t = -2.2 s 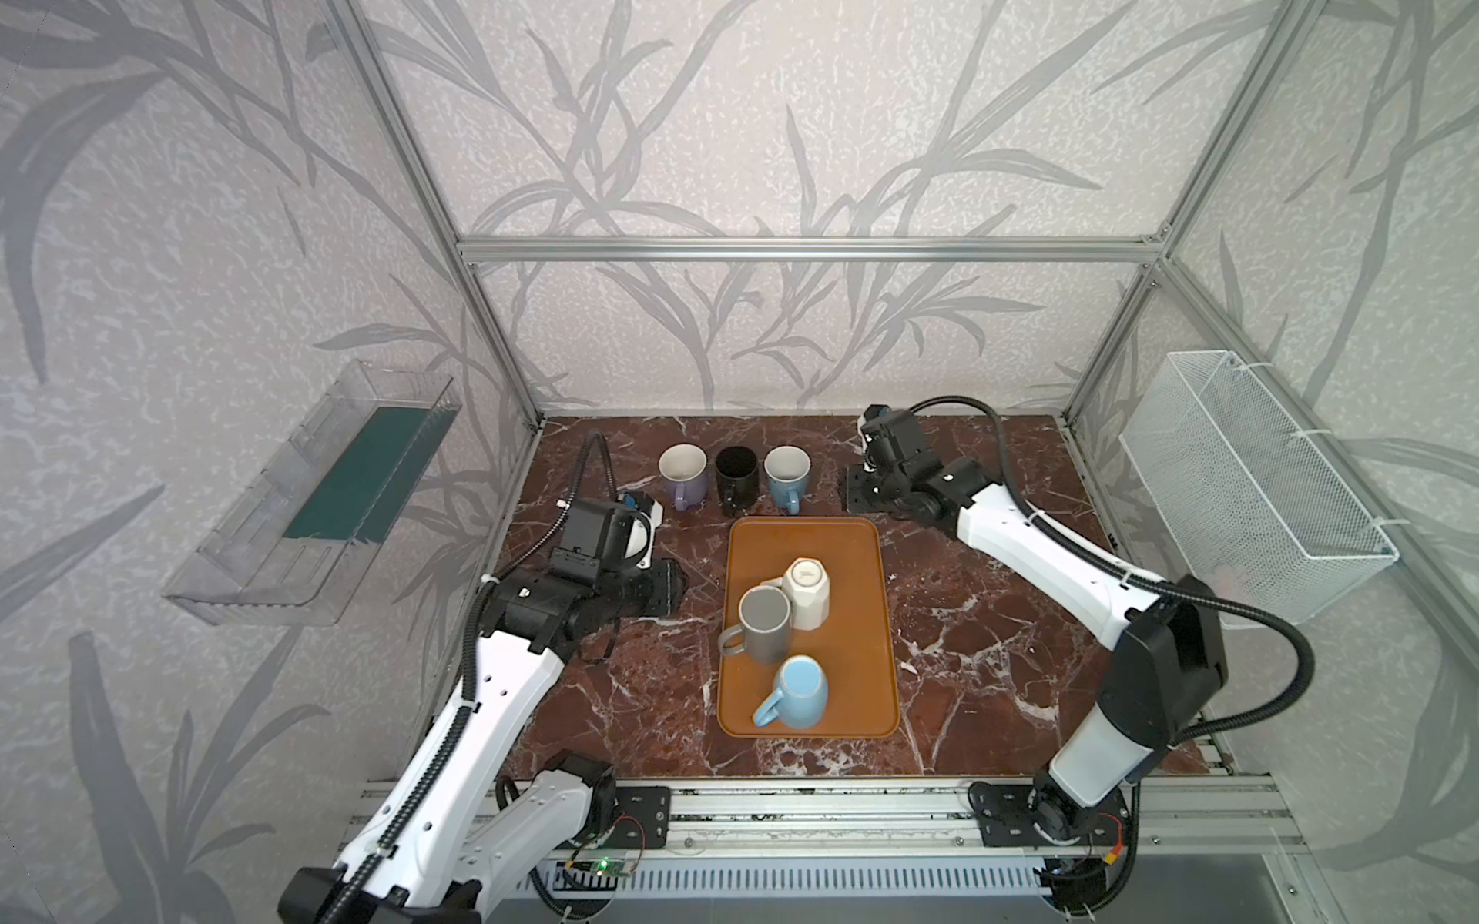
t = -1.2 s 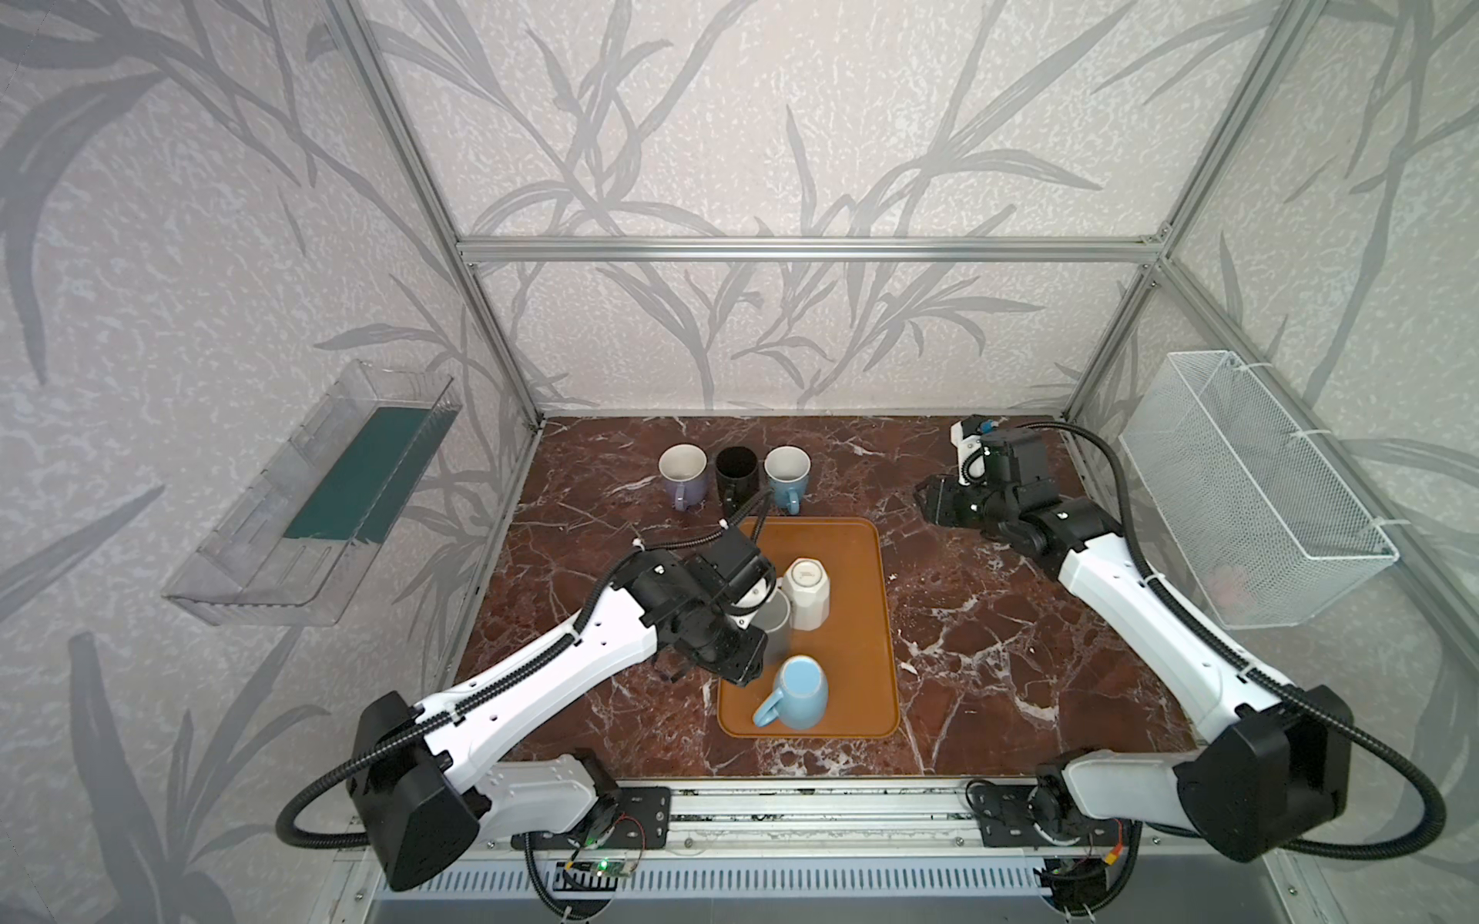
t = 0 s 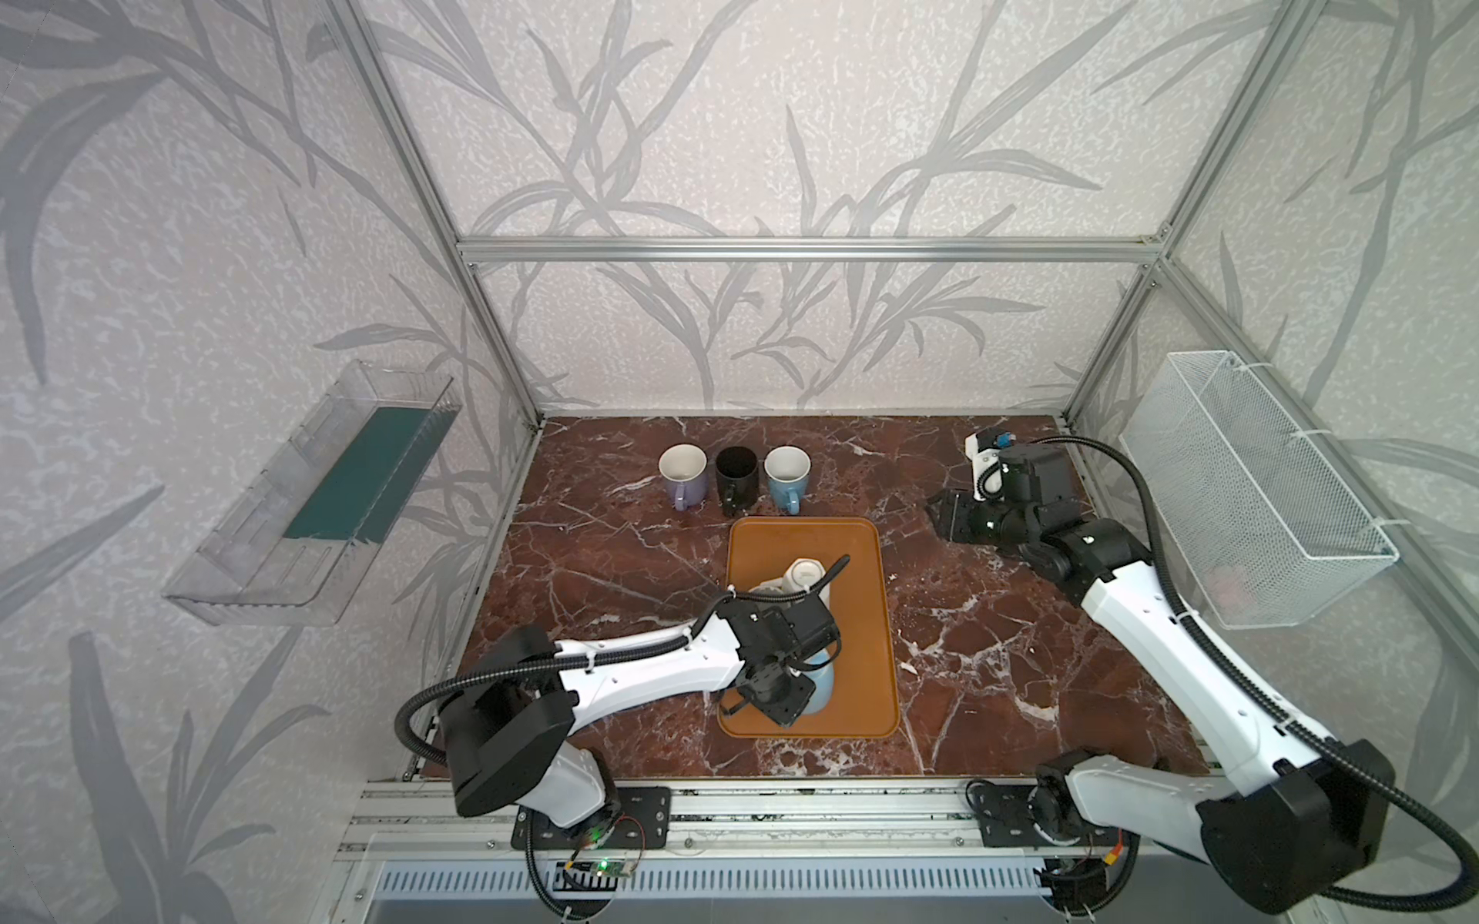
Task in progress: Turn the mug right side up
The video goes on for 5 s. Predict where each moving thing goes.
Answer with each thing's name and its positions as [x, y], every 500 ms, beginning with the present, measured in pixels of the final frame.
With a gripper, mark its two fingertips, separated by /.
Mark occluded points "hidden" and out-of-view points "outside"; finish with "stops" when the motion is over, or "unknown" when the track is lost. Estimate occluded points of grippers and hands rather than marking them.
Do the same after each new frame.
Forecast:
light blue mug: [804, 684] [809, 675] [809, 672] [825, 655] [833, 609] [827, 554] [824, 521] [826, 500] [833, 491] stops
robot's left gripper: [773, 696]/[791, 710] [784, 686]/[793, 694] [787, 687]/[792, 691] [799, 680]/[804, 684] [829, 646]/[835, 651] [814, 591]/[819, 594] [821, 554]/[826, 557] [830, 539]/[834, 542] [839, 533]/[842, 535] stops
robot's right gripper: [926, 504]/[954, 507] [931, 505]/[960, 508] [933, 510]/[961, 512] [935, 540]/[963, 542] [924, 582]/[947, 583] [904, 582]/[920, 582] [876, 567]/[886, 566] [855, 547]/[859, 543] [848, 533]/[846, 530] stops

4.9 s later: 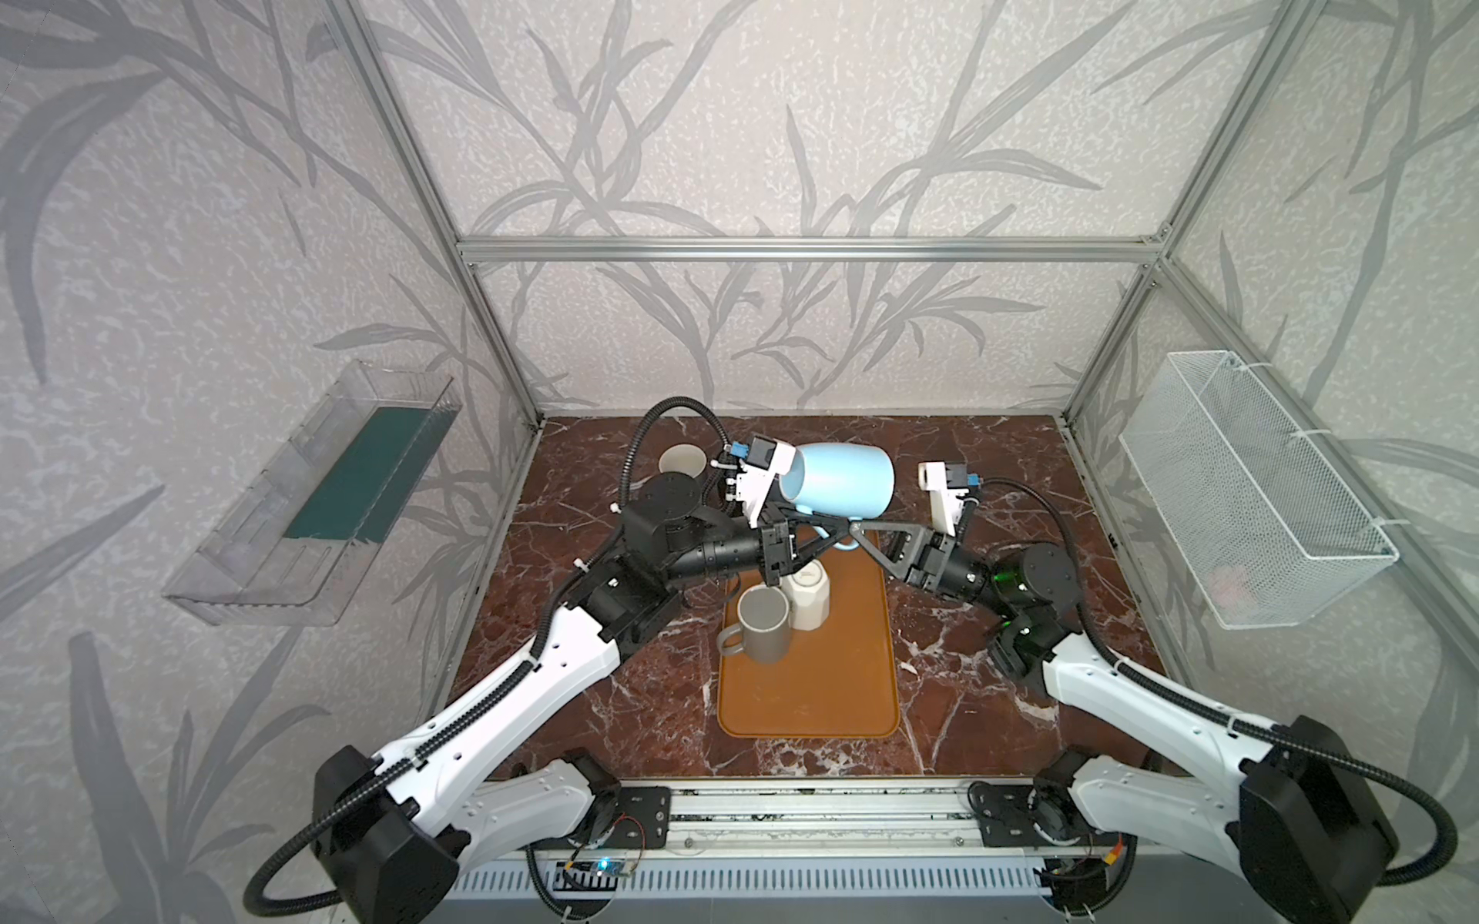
light blue mug: [837, 483] [834, 484] [831, 489] [836, 494] [840, 494] [843, 492] [846, 490] [847, 493] [849, 496] [850, 499] [862, 520]
robot's left gripper: [845, 527]/[847, 530] [844, 525]/[847, 528] [832, 529]/[842, 537] [834, 537]/[837, 540] [836, 534]/[839, 536] [841, 529]/[843, 532] [846, 531]/[847, 534] [847, 537]/[848, 540] [839, 536]/[844, 543] [824, 533]/[831, 541] [808, 538]/[818, 546]
robot's right gripper: [851, 526]/[847, 525] [846, 522]/[843, 522] [851, 530]/[849, 529] [848, 544]/[847, 542] [847, 540]/[847, 537] [850, 532]/[849, 529] [846, 537]/[843, 533] [851, 539]/[849, 537] [852, 539]/[850, 537] [856, 542]/[855, 541] [867, 559]/[868, 559]

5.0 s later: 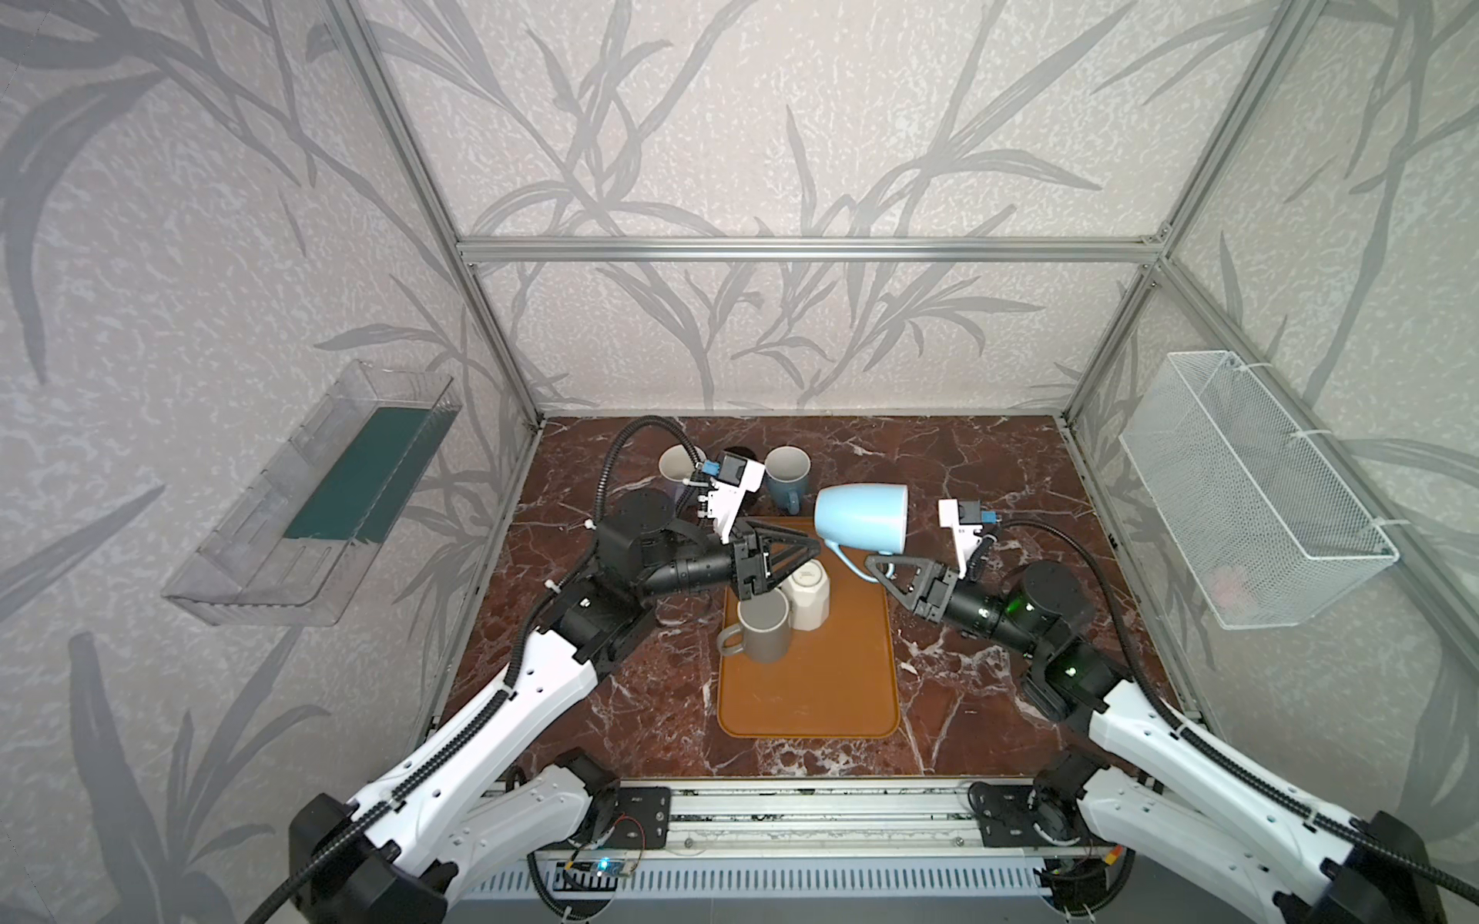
light blue mug: [862, 520] [871, 527] [873, 506] [867, 485] [855, 469] [845, 471] stops
robot's left gripper: [808, 538]/[818, 546] [786, 552]/[799, 559] [754, 564]/[771, 567] [730, 569]/[749, 571] [722, 574]/[740, 576] [709, 592]/[728, 594] [705, 599]/[723, 601] stops
robot's right gripper: [867, 559]/[868, 559] [874, 561]/[877, 562] [874, 540]/[880, 540] [867, 518]/[874, 518] [856, 494]/[864, 494] [843, 492]/[850, 491] [846, 496]/[854, 495] [848, 489]/[855, 488] [847, 493]/[854, 492] [844, 494]/[852, 493] [835, 491]/[852, 490]

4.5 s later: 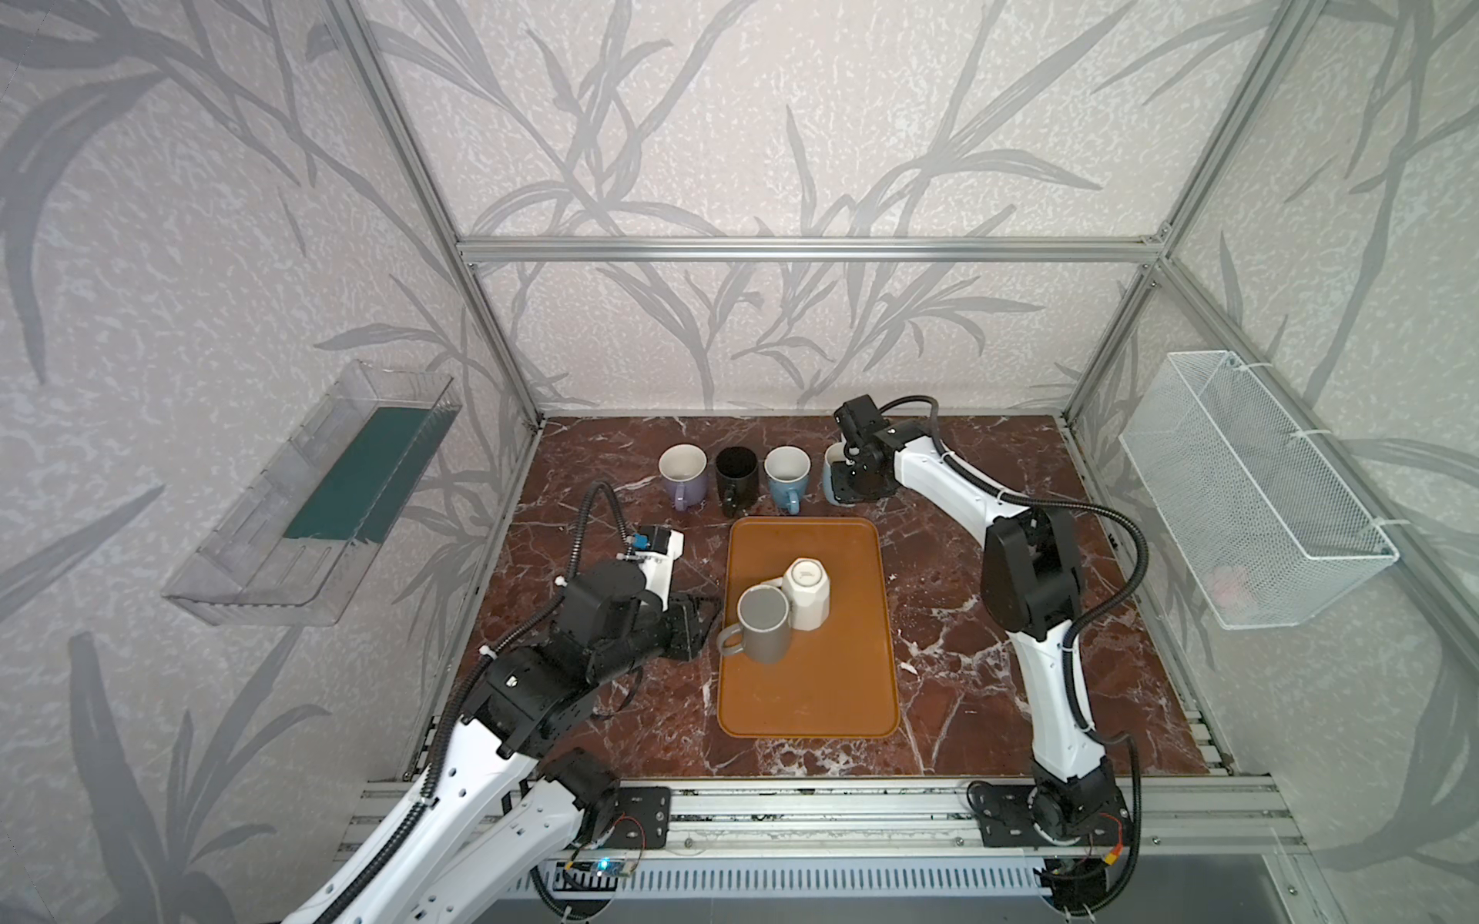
robot's left gripper: [702, 599]/[720, 601] [699, 603]/[718, 605] [691, 611]/[711, 613] [694, 630]/[714, 630] [707, 623]/[726, 624] [725, 633]/[744, 636] [736, 641]/[755, 645] [743, 649]/[763, 654] stops
robot's right gripper: [844, 494]/[852, 493] [835, 491]/[852, 490] [849, 487]/[869, 485] [870, 522]/[892, 519] [881, 546]/[904, 542] [888, 548]/[913, 543] stops

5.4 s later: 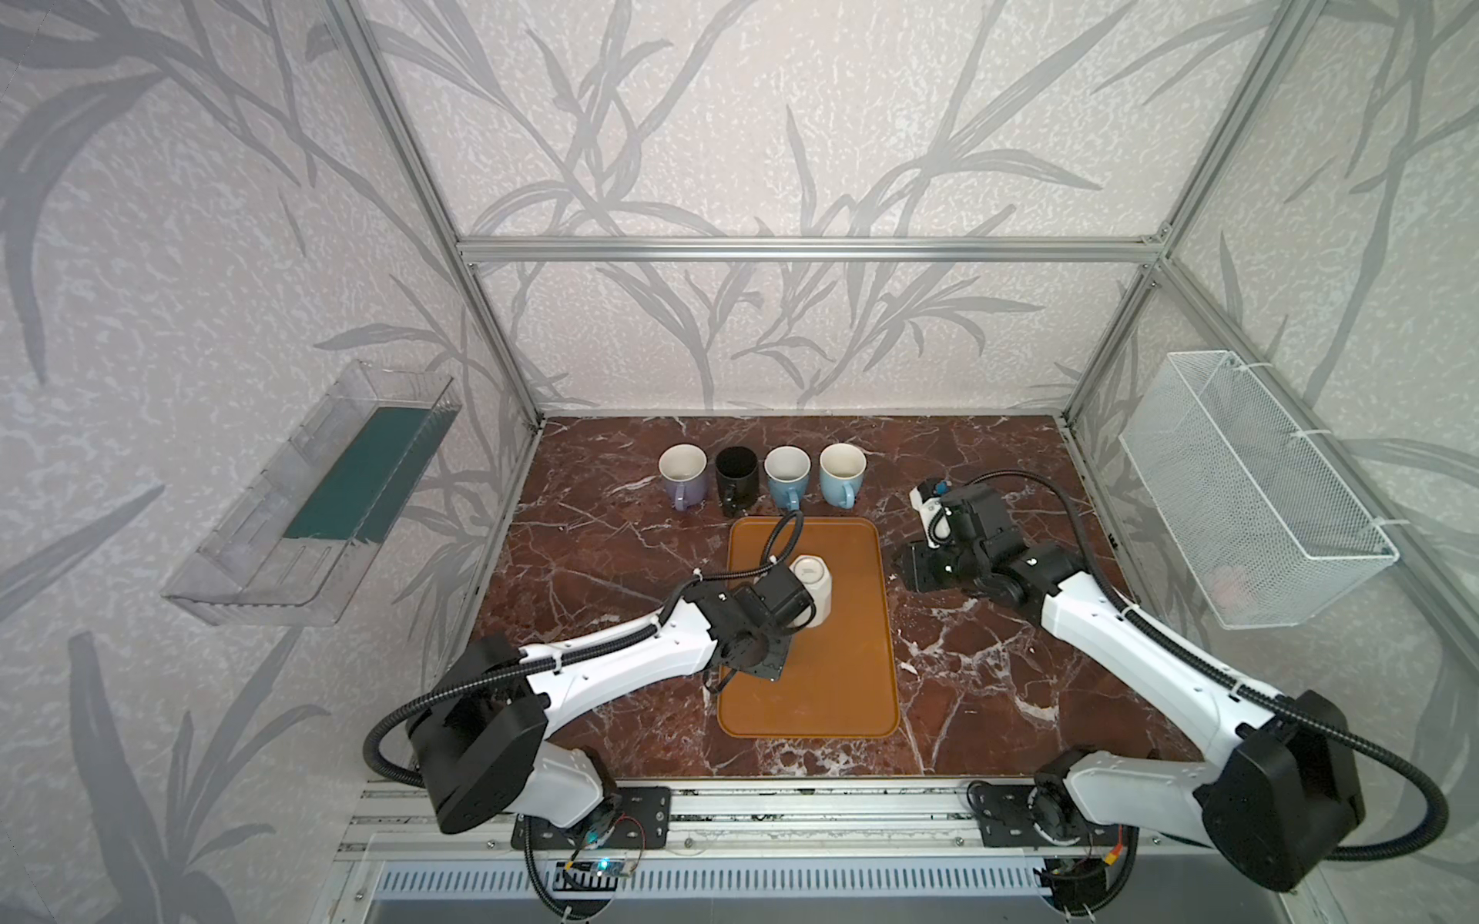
gray mug: [763, 631] [767, 624] [767, 594] [782, 559] [801, 523] [814, 498] [823, 483] stops
robot's left gripper: [755, 653]/[762, 655] [755, 647]/[762, 650] [752, 627]/[759, 629] [771, 585]/[778, 586] [793, 556]/[798, 558] [807, 532]/[812, 533] [815, 521]/[819, 523] stops
robot's right gripper: [891, 562]/[917, 558] [880, 579]/[903, 577] [861, 601]/[879, 600] [838, 594]/[852, 592] [835, 573]/[844, 571] [834, 556]/[838, 552] [832, 533]/[829, 528] [834, 522]/[828, 519] stops

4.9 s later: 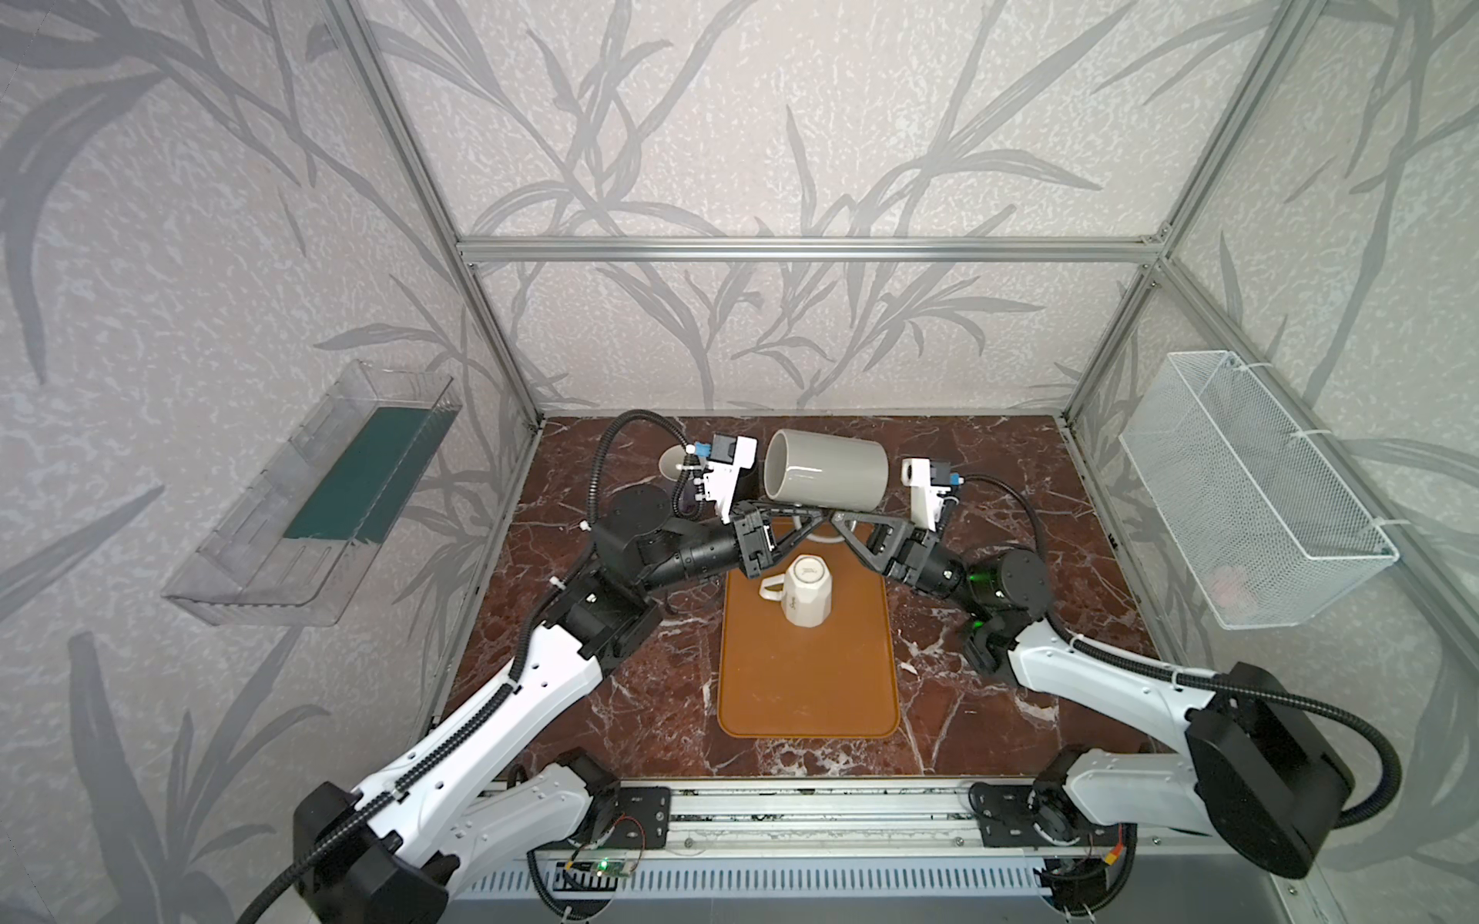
gray mug: [825, 474] [821, 476] [825, 486] [837, 505] [848, 520] [873, 534] [904, 534] [914, 511] [921, 494] [917, 489] [911, 487]
robot's left gripper: [819, 514]/[822, 516] [813, 514]/[822, 518] [805, 522]/[817, 526] [802, 537]/[815, 540] [803, 547]/[817, 549] [790, 542]/[805, 546] [775, 553]/[792, 556] [764, 564]/[782, 568] [757, 567]/[776, 571] [752, 575]/[770, 579] [743, 584]/[761, 588]
robot's right gripper: [834, 515]/[831, 514] [833, 515]/[830, 514] [835, 521]/[832, 521] [849, 542]/[848, 542] [859, 556]/[860, 557] [870, 571]/[873, 573] [907, 562]/[911, 564] [921, 537]/[926, 539] [926, 516]/[933, 517] [922, 514]/[930, 514] [916, 506]/[923, 506]

